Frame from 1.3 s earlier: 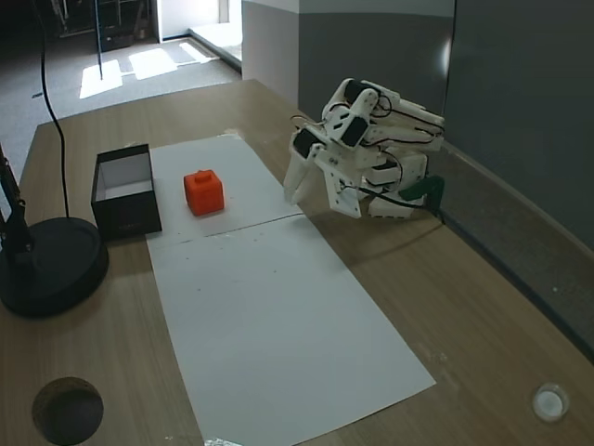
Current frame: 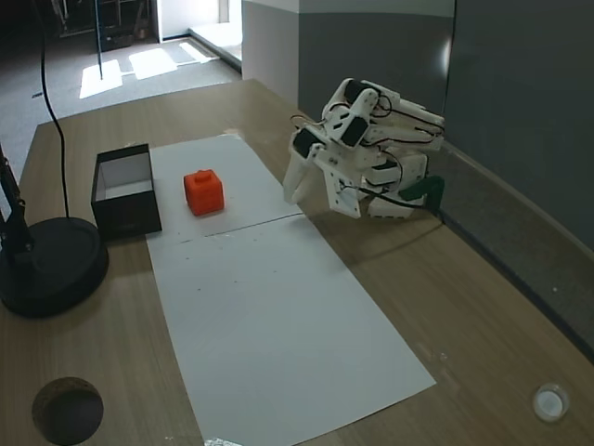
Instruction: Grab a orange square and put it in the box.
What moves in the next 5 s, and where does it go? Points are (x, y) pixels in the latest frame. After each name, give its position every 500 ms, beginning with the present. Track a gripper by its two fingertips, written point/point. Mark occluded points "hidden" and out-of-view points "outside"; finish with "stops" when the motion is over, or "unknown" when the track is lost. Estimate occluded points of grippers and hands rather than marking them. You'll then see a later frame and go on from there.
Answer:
orange cube: (203, 192) (203, 192) (203, 192) (203, 192) (208, 193) (198, 181) (125, 108) (116, 144) (122, 171) (128, 183) (134, 186)
white robot gripper: (287, 199)/(293, 203) (232, 106)/(248, 143) (202, 121)/(232, 149) (175, 169)/(222, 179) (185, 186)/(224, 189) (180, 177)/(214, 179) (115, 93)/(140, 112) (104, 132)/(131, 148) (101, 145)/(136, 165) (115, 93)/(145, 112) (137, 28)/(154, 40)

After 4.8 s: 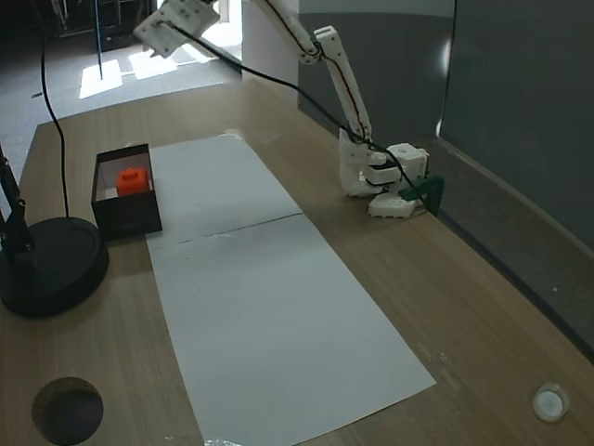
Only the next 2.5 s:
white robot gripper: (137, 28)/(154, 40) outside (326, 12)/(326, 19) (324, 40)/(324, 47) (304, 90)/(305, 96) (286, 132)/(290, 138)

